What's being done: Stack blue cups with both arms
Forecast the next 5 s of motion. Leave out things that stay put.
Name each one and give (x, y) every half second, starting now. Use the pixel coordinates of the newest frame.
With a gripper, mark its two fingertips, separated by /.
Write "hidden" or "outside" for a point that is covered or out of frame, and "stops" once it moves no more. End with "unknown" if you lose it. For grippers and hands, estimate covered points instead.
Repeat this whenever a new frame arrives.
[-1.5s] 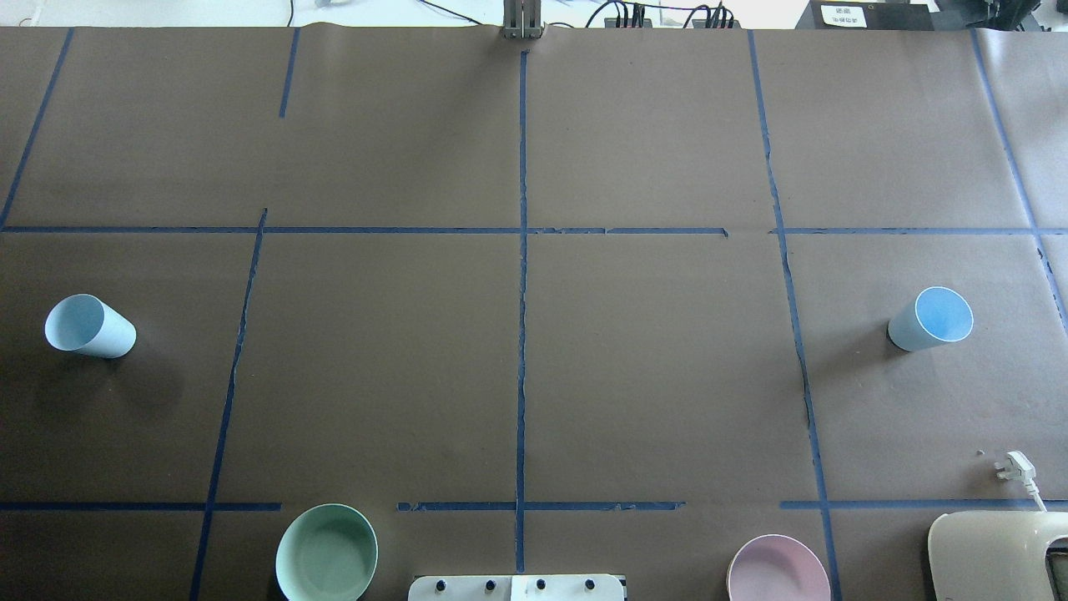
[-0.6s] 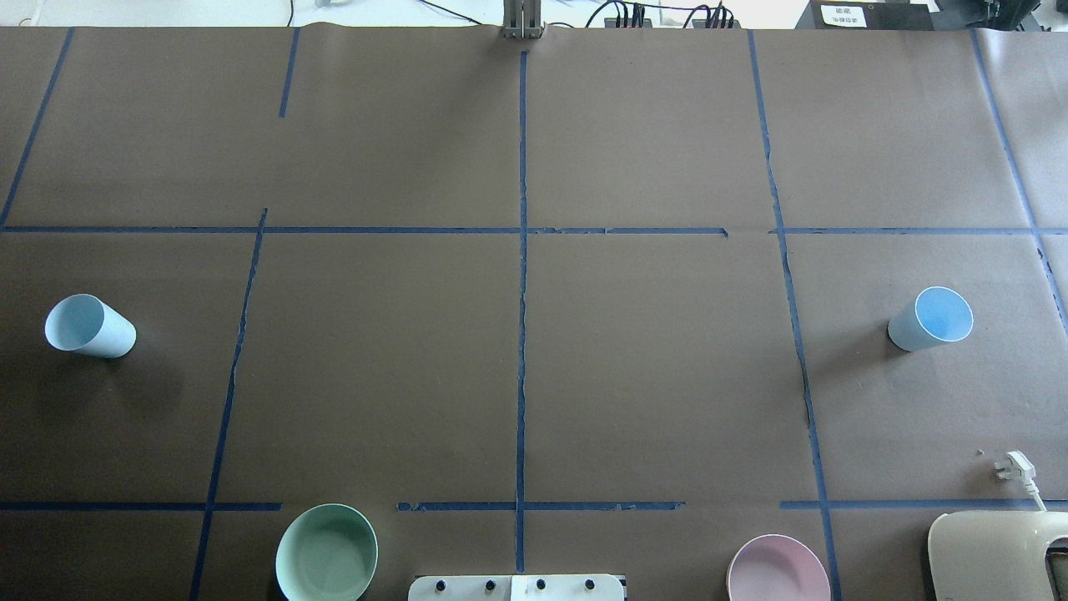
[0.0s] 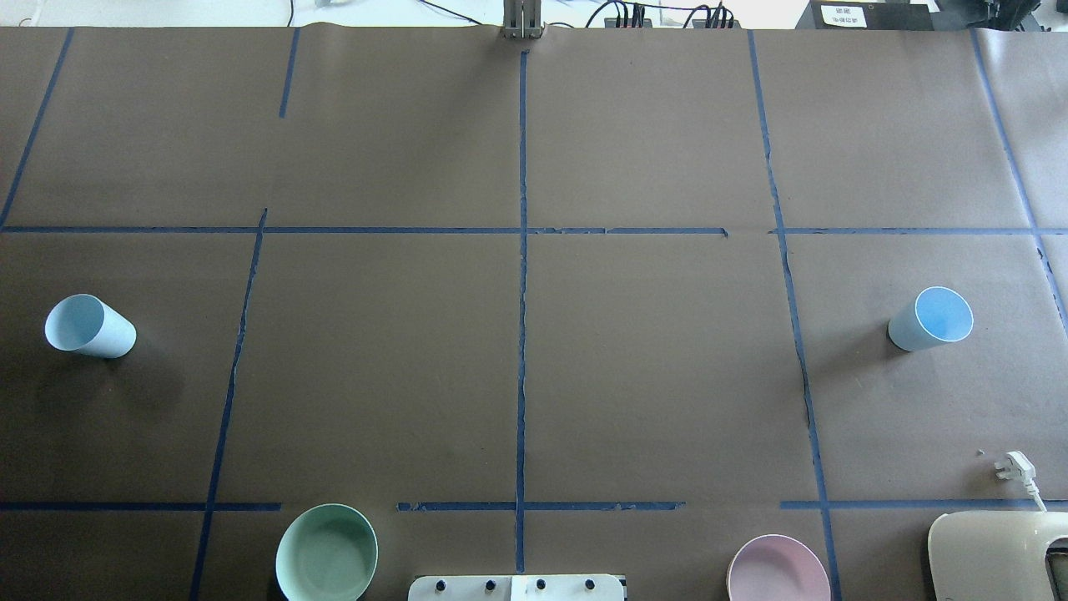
pale blue cup: (90, 327) (90, 327) (90, 327) (90, 327) (90, 327) (90, 329) (187, 294) (289, 259) (457, 267) (517, 289) (509, 295)
robot's left gripper: outside outside outside/(56, 302) (14, 319)/(75, 321) (28, 339)/(88, 343) (60, 338)/(83, 339) (119, 314)/(121, 314) (269, 266)/(271, 266) (446, 268)/(448, 268) (493, 292)/(496, 292) (466, 288)/(520, 288)

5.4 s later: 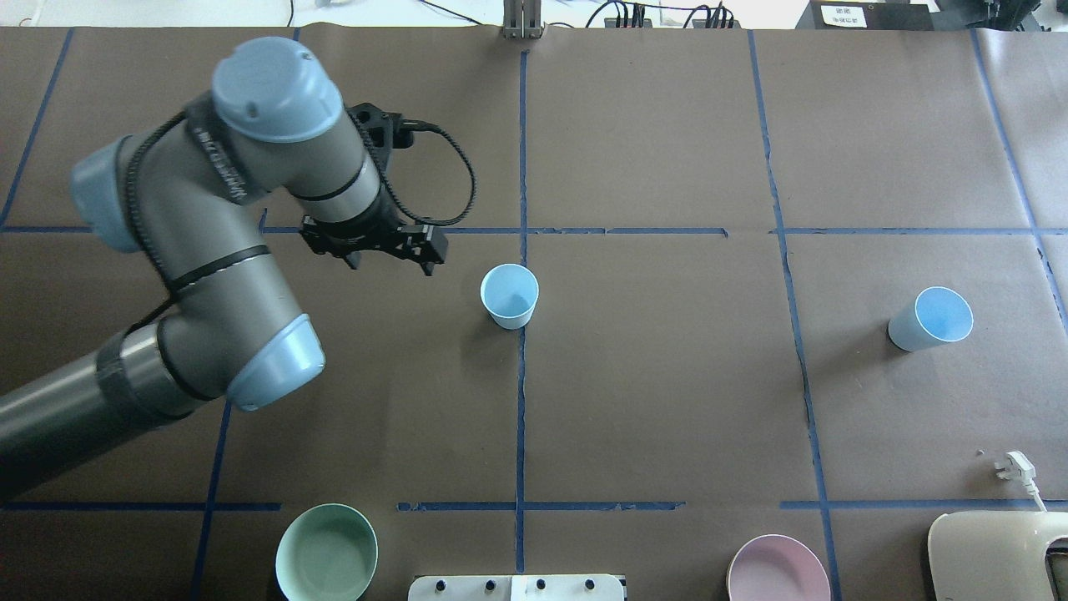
blue cup: (931, 319) (931, 319) (931, 319) (931, 319) (931, 319) (931, 319) (931, 319) (883, 284) (709, 264) (555, 260) (509, 272)
robot's left gripper: (368, 265)/(434, 270) (127, 224)/(186, 247) outside outside stops
robot's right gripper: outside outside outside (1023, 269)/outside (950, 282)/(1011, 283) (940, 324)/(1001, 322) (944, 335)/(987, 333) (918, 304)/(920, 304) (743, 250)/(745, 250) (551, 277)/(553, 278) (520, 288)/(522, 289)

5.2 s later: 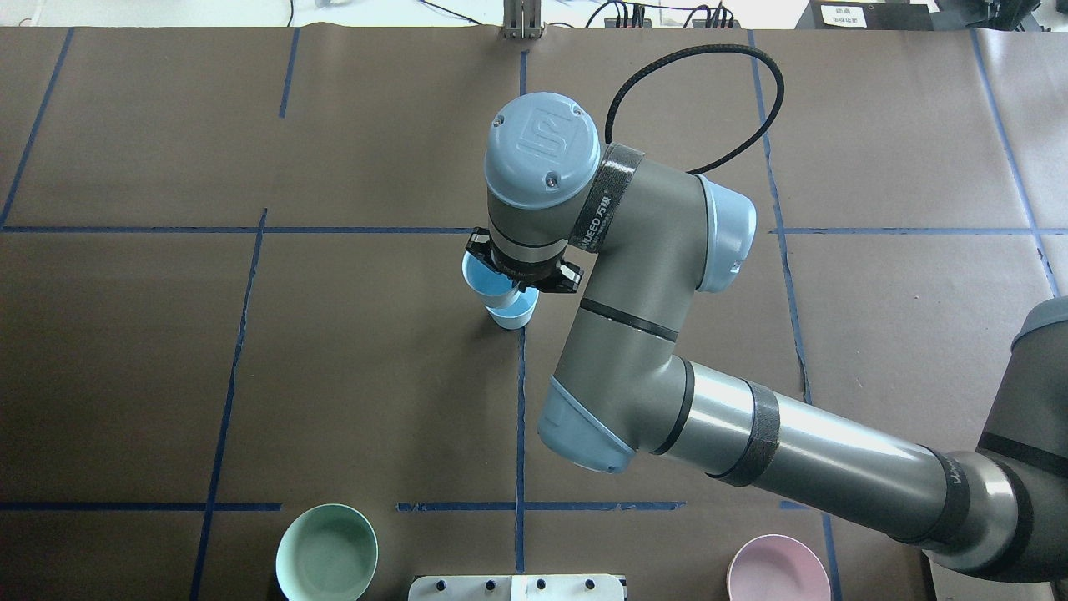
robot's right gripper: (525, 291)/(527, 291) (528, 295)/(540, 300) (538, 275)/(600, 289) (731, 216)/(797, 213) (1024, 216)/outside outside outside stops

